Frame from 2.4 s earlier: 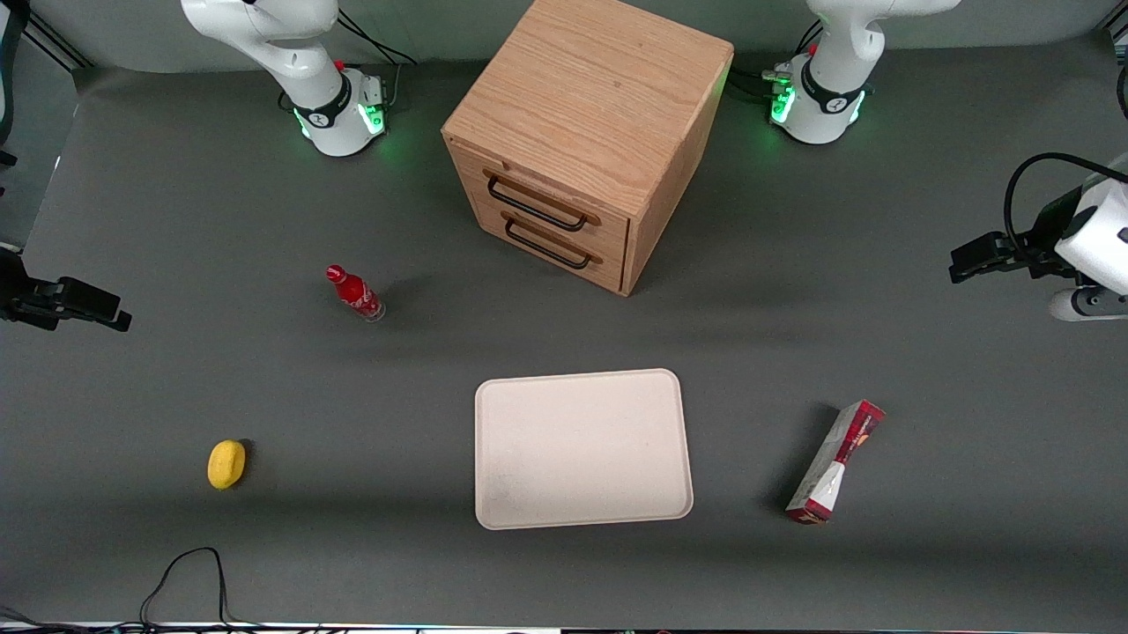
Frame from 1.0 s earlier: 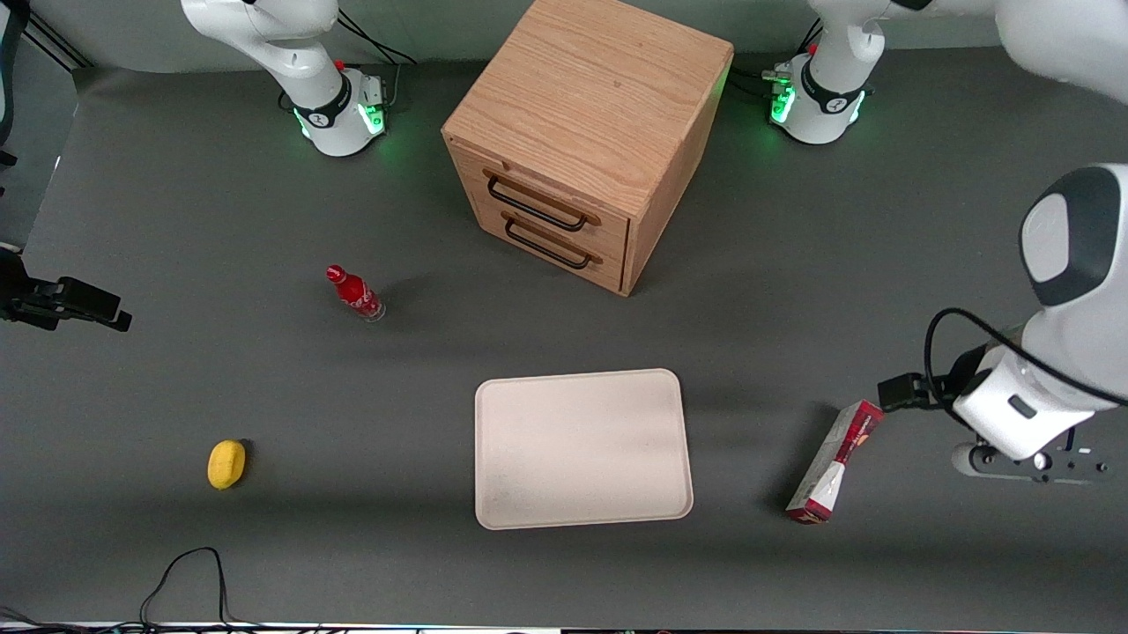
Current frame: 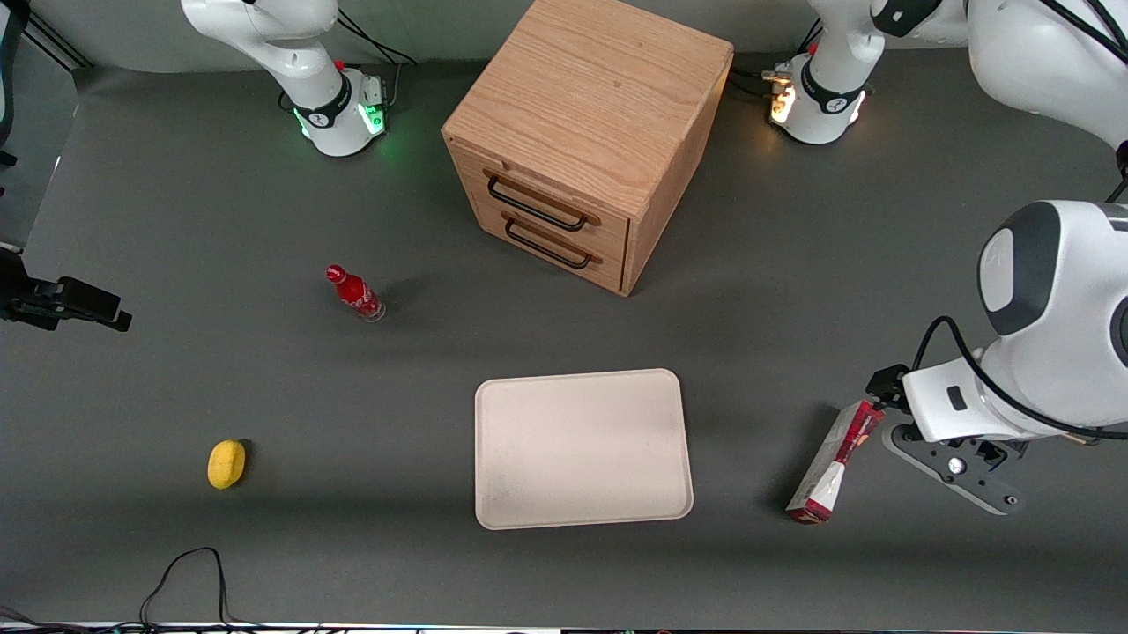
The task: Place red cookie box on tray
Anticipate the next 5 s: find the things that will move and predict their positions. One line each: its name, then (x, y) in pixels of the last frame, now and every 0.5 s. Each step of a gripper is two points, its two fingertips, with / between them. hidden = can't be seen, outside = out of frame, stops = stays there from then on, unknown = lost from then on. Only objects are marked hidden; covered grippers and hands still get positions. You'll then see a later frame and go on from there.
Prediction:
red cookie box: (835, 461) (835, 461) (835, 461) (835, 461) (835, 461) (835, 461) (835, 461) (842, 456) (884, 428) (945, 366) (838, 340)
gripper: (879, 405)/(946, 445) (883, 398)/(947, 439) (851, 418)/(907, 455) (835, 434)/(886, 467) (825, 440)/(874, 472) (818, 444)/(867, 474) (828, 455)/(844, 465) (834, 456)/(836, 456) (888, 430)/(889, 431) (958, 361)/(960, 362) (843, 337)/(845, 338)

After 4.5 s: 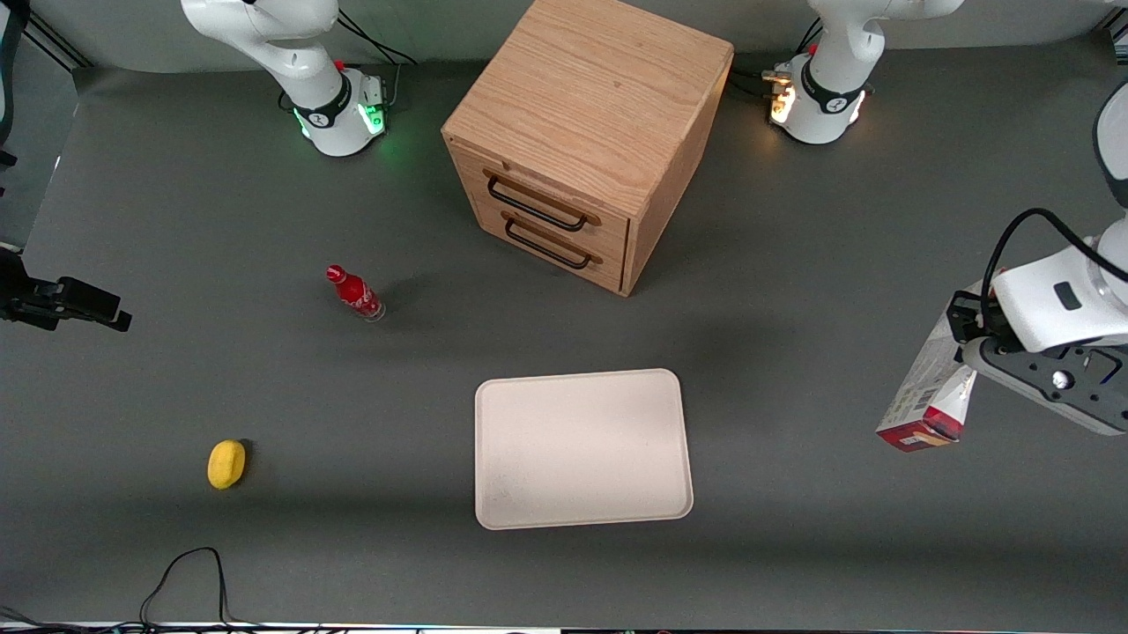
red cookie box: (950, 359) (827, 338) (709, 329) (686, 364) (662, 399) (657, 420) (663, 429) stops
gripper: (959, 358)/(961, 359) (828, 335)/(830, 335) (701, 321)/(703, 321) (672, 353)/(674, 353) (650, 399)/(652, 399) (654, 418)/(655, 418) (660, 428)/(661, 428) (661, 431)/(668, 429) (650, 410)/(699, 402) (677, 335)/(745, 324) (749, 292)/(823, 283)

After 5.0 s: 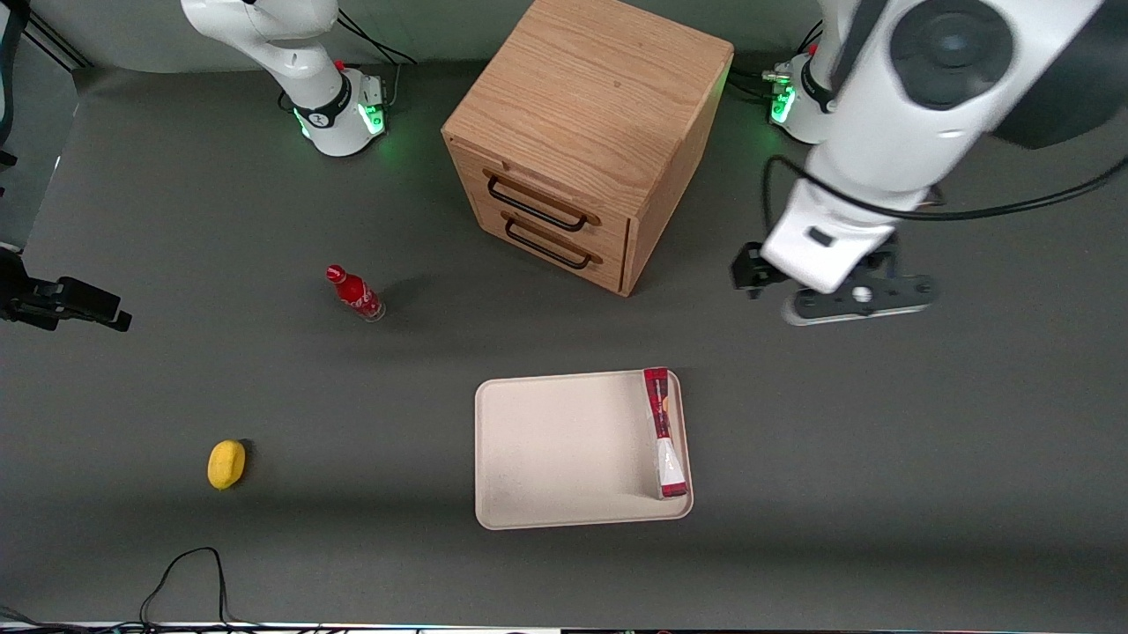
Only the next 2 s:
gripper: (759, 292)/(833, 282) (912, 278)/(989, 271) (962, 288)/(1036, 282) (955, 293)/(1027, 288) (957, 276)/(1029, 271)

